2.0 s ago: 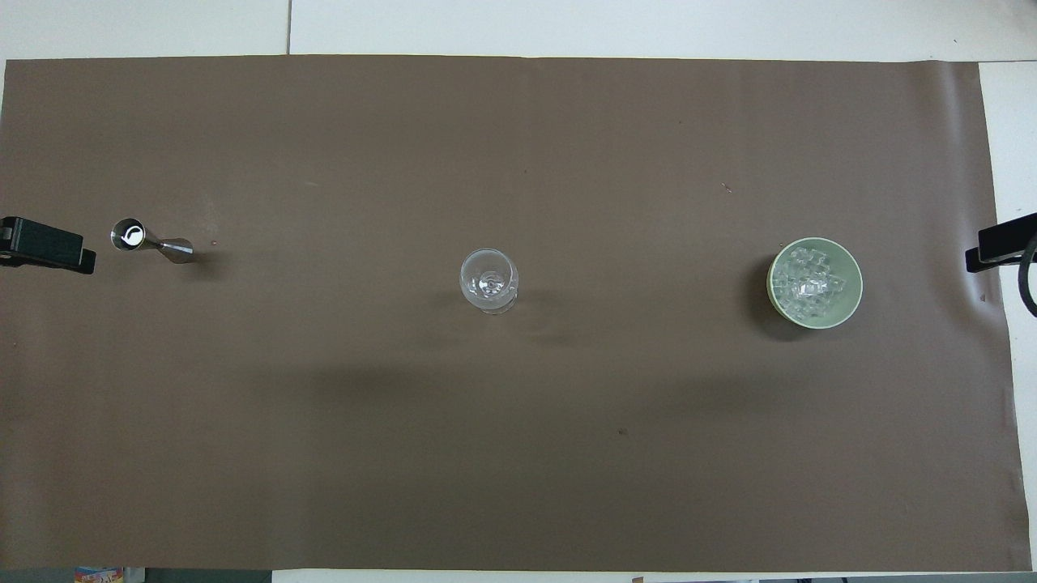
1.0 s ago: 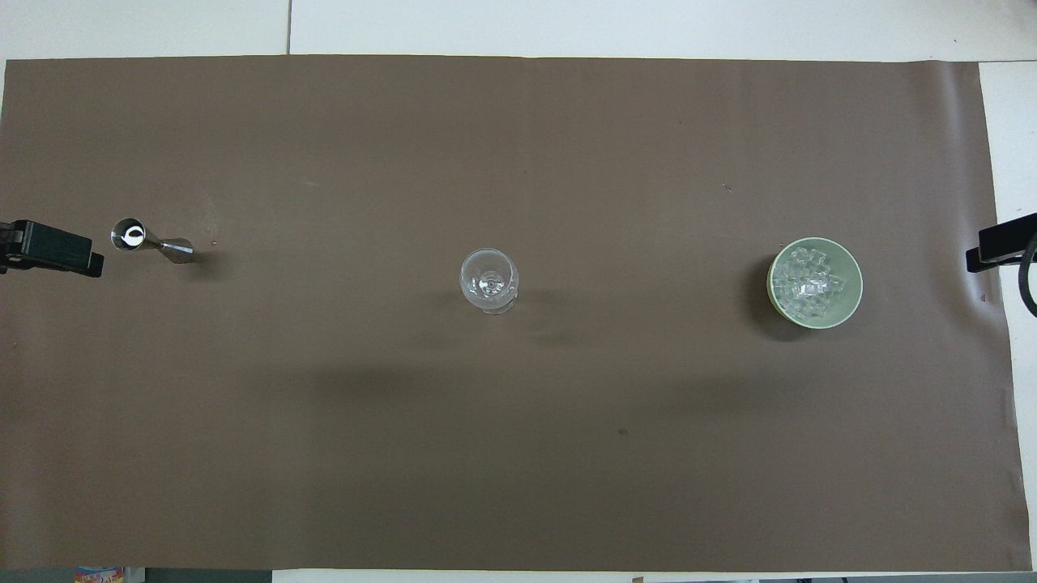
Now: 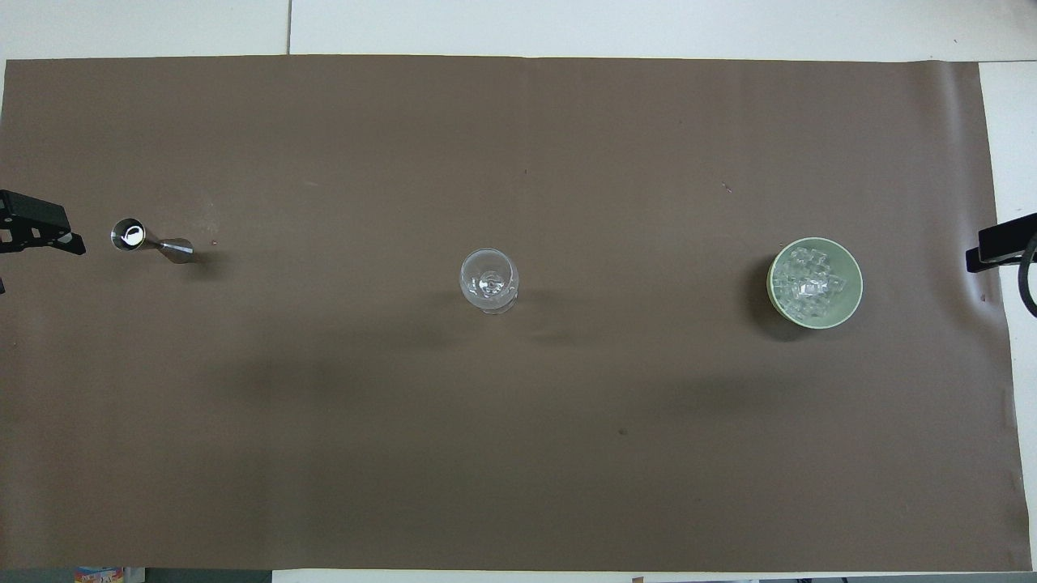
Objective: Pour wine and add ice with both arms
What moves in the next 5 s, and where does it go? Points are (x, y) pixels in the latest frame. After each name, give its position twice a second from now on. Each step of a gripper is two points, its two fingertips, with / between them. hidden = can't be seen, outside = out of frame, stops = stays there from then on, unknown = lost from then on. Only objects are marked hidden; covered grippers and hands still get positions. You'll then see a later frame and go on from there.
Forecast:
robot's left gripper: (74, 246)/outside (111, 208)/(74, 271) (87, 184)/(81, 252) (73, 184)/(81, 245) (104, 209)/(122, 263) (125, 226)/(148, 277) (137, 230)/(168, 276) (136, 222)/(171, 266) (151, 226)/(174, 254) (156, 234)/(164, 244) (151, 229)/(159, 238)

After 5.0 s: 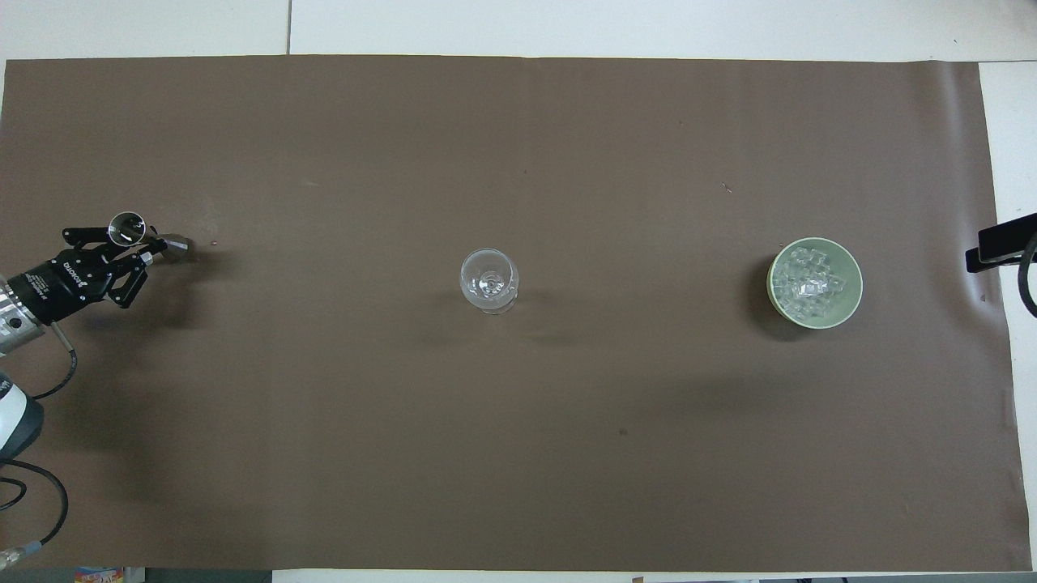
steel jigger: (147, 236) (156, 226) (225, 220) (315, 218) (383, 221) (424, 244) (444, 244) stops
robot's left gripper: (152, 229)/(160, 239) (161, 219)/(170, 231) (235, 211)/(244, 225) (323, 209)/(333, 223) (382, 216)/(392, 230) (417, 233)/(423, 249) (440, 226)/(445, 241) (442, 227)/(444, 242) (442, 233)/(442, 248) (441, 229)/(439, 244) (440, 227)/(436, 240)

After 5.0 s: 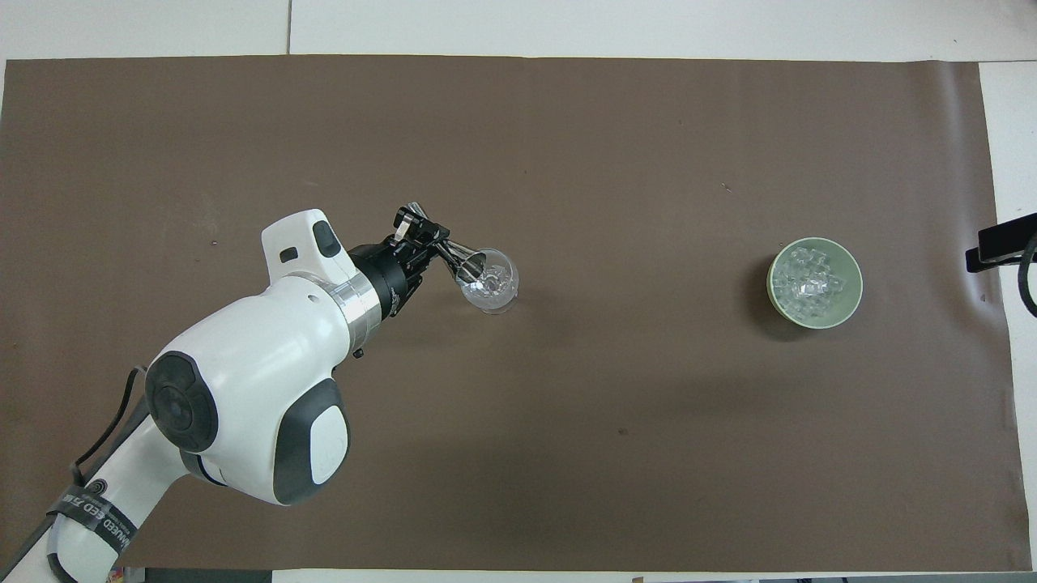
steel jigger: (446, 241) (443, 237) (441, 230) (441, 220) (442, 215) (442, 215) (433, 219) (398, 225) (316, 213) (234, 208) (169, 214)
robot's left gripper: (440, 227)/(437, 240) (441, 224)/(435, 237) (444, 217)/(436, 228) (445, 204)/(434, 213) (448, 203)/(436, 211) (450, 201)/(438, 210) (426, 207)/(416, 218) (410, 203)/(407, 218) (332, 188)/(337, 204) (225, 205)/(231, 219) (167, 209)/(174, 221)

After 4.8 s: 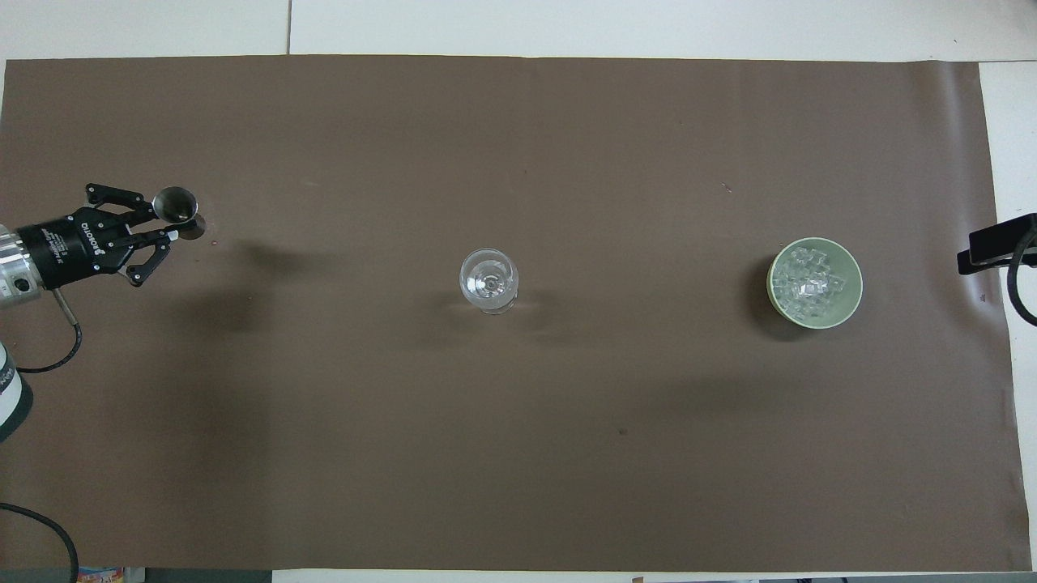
steel jigger: (180, 212) (146, 216) (138, 222) (147, 232) (147, 239) stops
robot's left gripper: (184, 206)/(191, 219) (131, 214)/(140, 225) (148, 217)/(157, 227) (155, 226)/(163, 235) (151, 232)/(160, 241) (133, 228)/(157, 252) (93, 249)/(131, 292) (26, 231)/(53, 293) (31, 183)/(22, 254) (138, 157)/(95, 219) (146, 166)/(77, 211)
robot's right gripper: outside/(970, 261) outside/(962, 261) (966, 272)/(890, 275) (864, 260)/(802, 267) (840, 269)/(790, 276) (830, 276)/(791, 282) (822, 280)/(797, 283) (818, 277)/(803, 279) (819, 239)/(802, 241) (710, 229)/(690, 229) (542, 260)/(521, 258)

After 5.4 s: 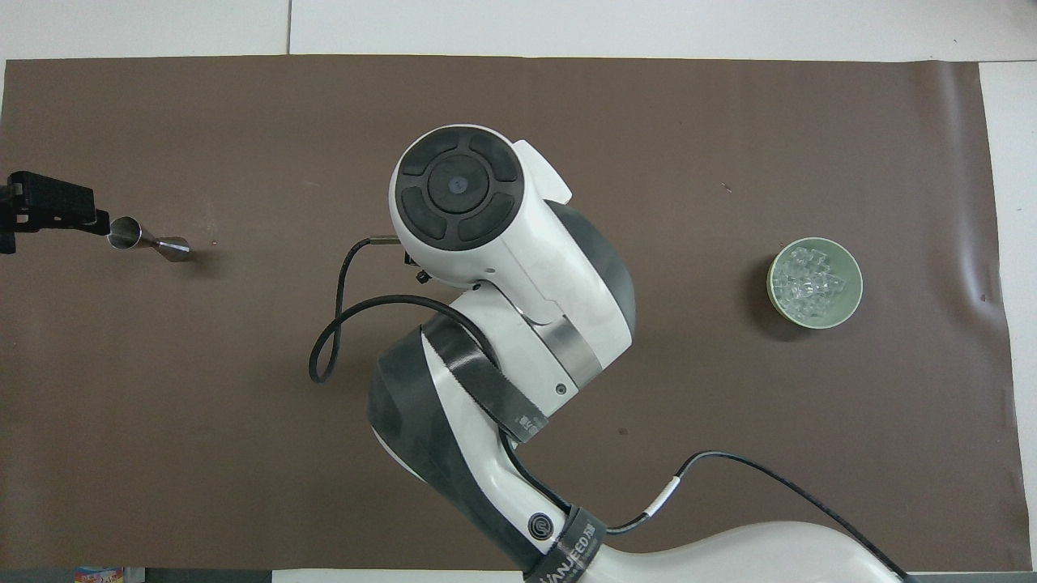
robot's left gripper: (100, 222)/(13, 241) (69, 264)/outside (74, 269)/outside (73, 269)/outside (73, 269)/outside (73, 269)/outside (73, 269)/outside (67, 255)/outside (68, 249)/outside (83, 262)/outside (94, 272)/(1, 283)
robot's right gripper: (487, 262)/(467, 260) (490, 267)/(471, 266) (492, 266)/(473, 265) (503, 269)/(468, 267) (543, 249)/(467, 243) (667, 187)/(584, 183) (819, 168)/(730, 164) (1020, 187)/(920, 184) outside/(997, 233) outside/(977, 249) outside/(968, 250)

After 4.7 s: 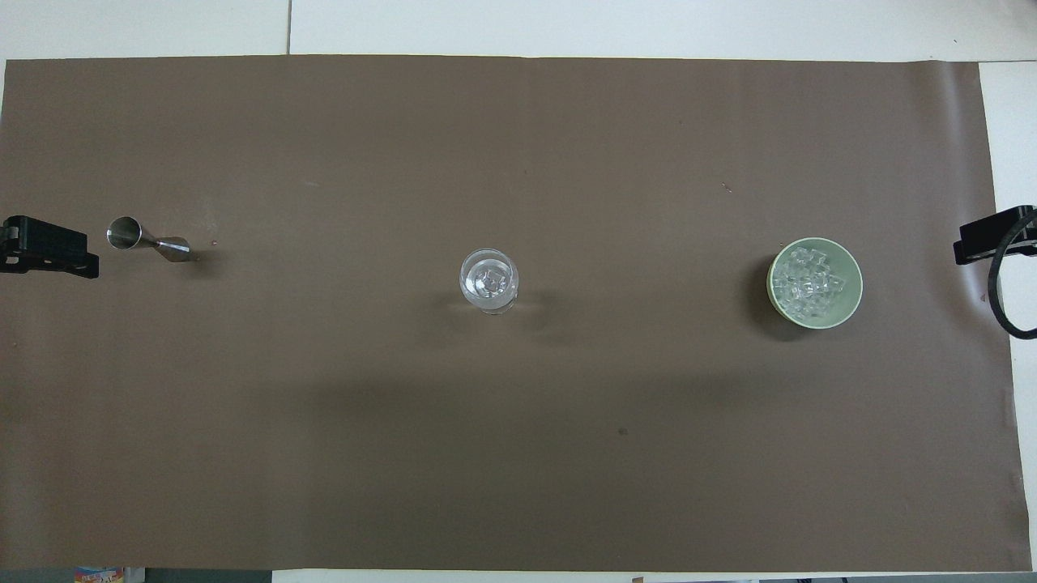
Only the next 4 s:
robot's left gripper: (88, 267)/outside (99, 279)/(7, 288) (69, 292)/outside (32, 314)/outside (42, 328)/outside (36, 287)/outside (54, 230)/outside (43, 253)/outside (49, 255)/outside
robot's right gripper: outside/(968, 250) outside/(969, 250) outside/(958, 251) outside/(953, 260) stops

